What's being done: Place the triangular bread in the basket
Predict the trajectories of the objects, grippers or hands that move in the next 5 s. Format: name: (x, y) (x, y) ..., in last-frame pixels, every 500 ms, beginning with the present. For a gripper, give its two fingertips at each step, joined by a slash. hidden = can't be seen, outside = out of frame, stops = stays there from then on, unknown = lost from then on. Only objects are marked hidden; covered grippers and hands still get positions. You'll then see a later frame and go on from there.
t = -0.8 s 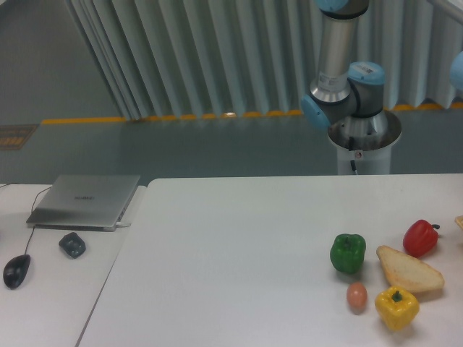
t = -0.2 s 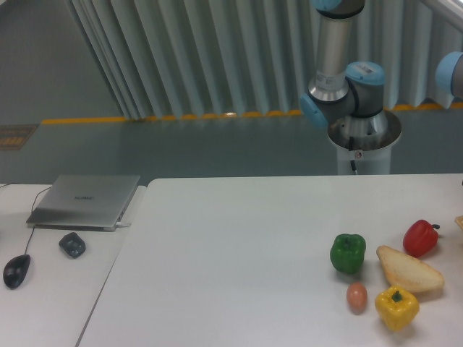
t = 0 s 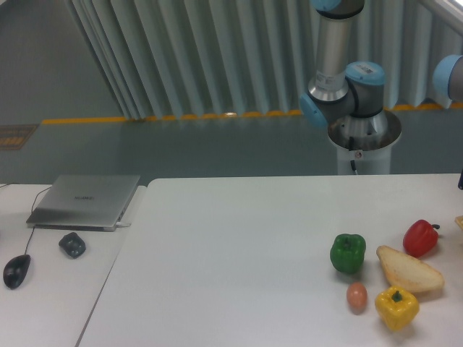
gripper: outside outside/(455, 216) outside/(426, 228) (440, 272)/(405, 248) (433, 276)/(404, 249) (436, 284)/(410, 254) (447, 289)/(427, 256) (448, 289)/(430, 255) (445, 291)/(427, 257) (444, 293)/(426, 259) (444, 294)/(424, 260)

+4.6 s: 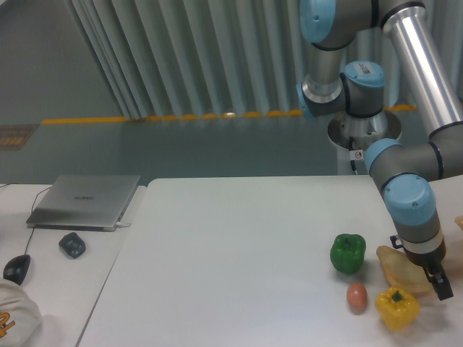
triangular bread slice: (409, 271) (408, 271) (408, 271) (408, 271) (413, 258) (418, 246) (440, 233) hidden hidden hidden hidden
gripper: (444, 293)/(426, 260) (444, 294)/(425, 260) (441, 292)/(428, 268) (438, 288)/(429, 273) (438, 277)/(434, 270) (449, 255)/(445, 249) outside outside outside outside outside

